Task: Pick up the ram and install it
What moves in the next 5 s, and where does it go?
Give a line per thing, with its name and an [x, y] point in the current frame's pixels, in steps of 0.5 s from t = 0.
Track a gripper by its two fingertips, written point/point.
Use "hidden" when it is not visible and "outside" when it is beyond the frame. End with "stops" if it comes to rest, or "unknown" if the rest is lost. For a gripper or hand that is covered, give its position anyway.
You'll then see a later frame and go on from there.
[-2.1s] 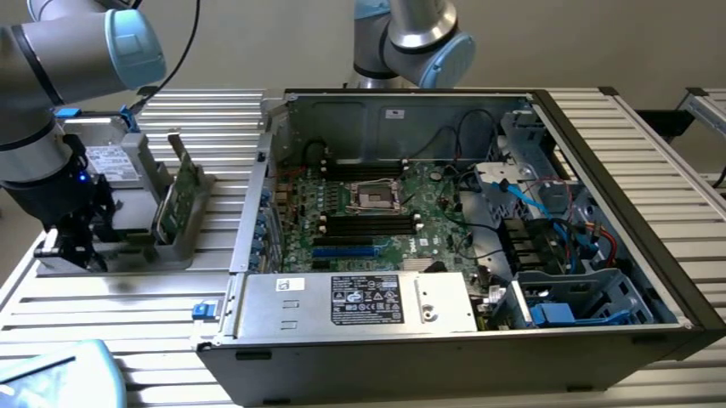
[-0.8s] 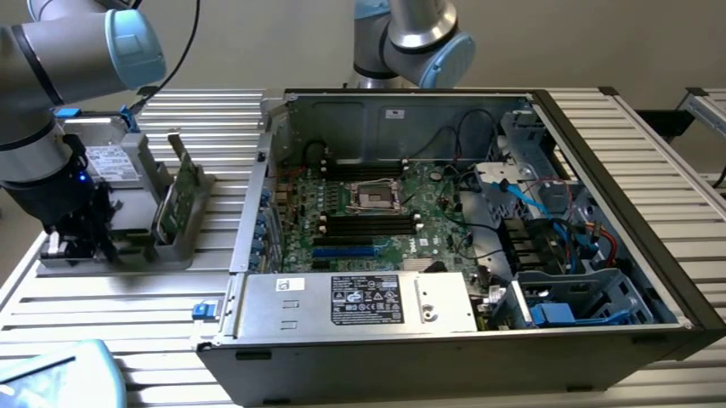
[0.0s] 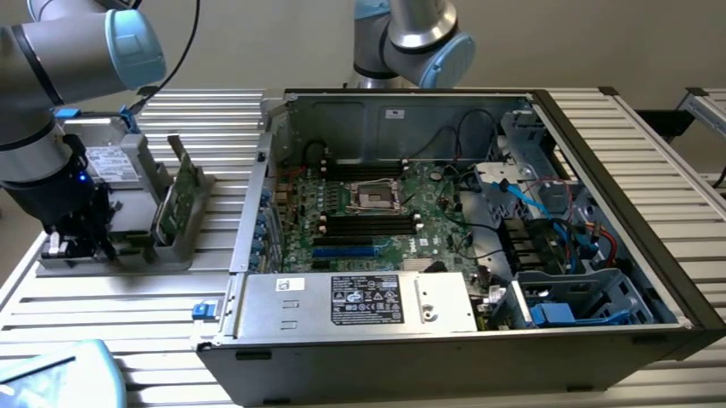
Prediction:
green RAM stick: [98, 252] [97, 251] [96, 250] [95, 249] [91, 246] [86, 239] [81, 231] [82, 220] [88, 211] [96, 202] [104, 193]
gripper: [105, 255]/[104, 257] [105, 255]/[104, 257] [105, 255]/[104, 257] [101, 250]/[100, 252] [97, 246]/[96, 248] [92, 239]/[91, 241] [88, 228]/[87, 230] [95, 219]/[93, 221] [102, 210]/[101, 212] [111, 201]/[109, 203] [120, 192]/[119, 194]

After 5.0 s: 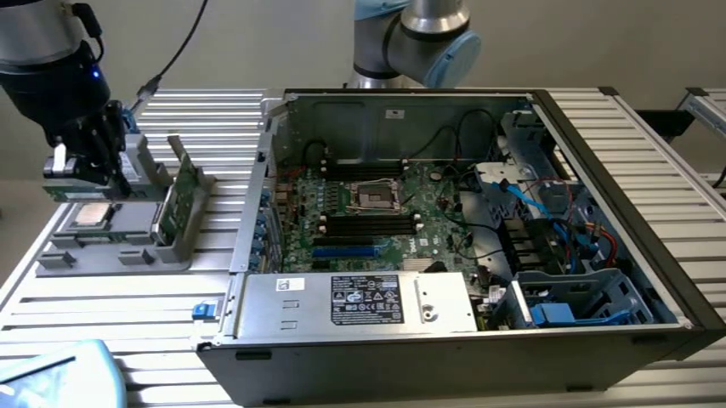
green RAM stick: [104, 193] [112, 185] [123, 176] [132, 168] [140, 160] [150, 152] [163, 147] [179, 144] [195, 142] [211, 140] [227, 138]
gripper: [120, 192]/[119, 194] [129, 183]/[128, 186] [139, 175]/[138, 177] [149, 167]/[148, 169] [159, 159]/[158, 161] [169, 150]/[168, 153] [179, 143]/[179, 145] [194, 141]/[193, 143] [211, 140]/[210, 142] [228, 139]/[228, 141] [246, 138]/[245, 140]

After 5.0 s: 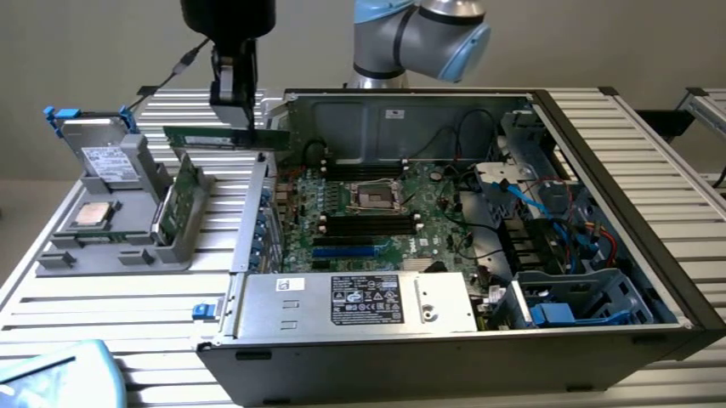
green RAM stick: [227, 138] [245, 137] [264, 134] [281, 131] [296, 130] [310, 128] [324, 127] [339, 125] [349, 126] [358, 128] [367, 130]
gripper: [246, 138]/[245, 140] [263, 136]/[263, 138] [283, 134]/[282, 136] [298, 132]/[298, 134] [309, 129]/[309, 131] [323, 127]/[323, 129] [337, 125]/[337, 127] [352, 123]/[352, 125] [363, 123]/[364, 125] [374, 123]/[375, 125] [388, 125]/[388, 127]

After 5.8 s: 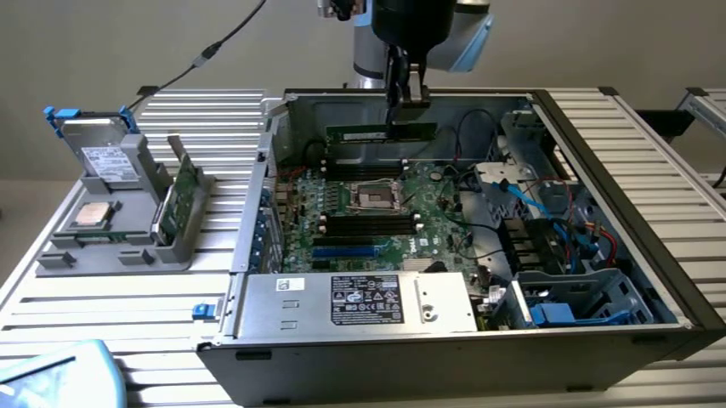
green RAM stick: [381, 133] [381, 136] [381, 138] [380, 139] [380, 139] [380, 139] [379, 143] [377, 147] [375, 153] [375, 159] [374, 164]
gripper: [395, 131]/[395, 133] [393, 135]/[394, 137] [393, 138]/[393, 140] [393, 138]/[393, 140] [393, 138]/[393, 140] [393, 138]/[393, 140] [393, 139]/[393, 141] [390, 145]/[390, 147] [389, 150]/[389, 152] [388, 156]/[388, 158] [387, 161]/[388, 163]

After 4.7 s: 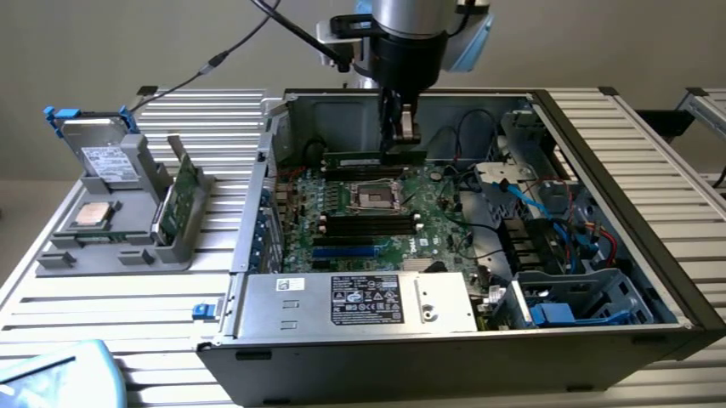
green RAM stick: [374, 161] [374, 167] [374, 171] [374, 175] [374, 178] [373, 182] [373, 186] [373, 190] [372, 193] stops
gripper: [388, 158]/[388, 160] [387, 164]/[387, 166] [387, 169]/[387, 171] [387, 173]/[387, 175] [386, 176]/[386, 178] [385, 180]/[386, 182] [384, 185]/[385, 186] [384, 189]/[384, 191] [383, 193]/[383, 195] [382, 196]/[383, 198] [383, 200]/[383, 202]

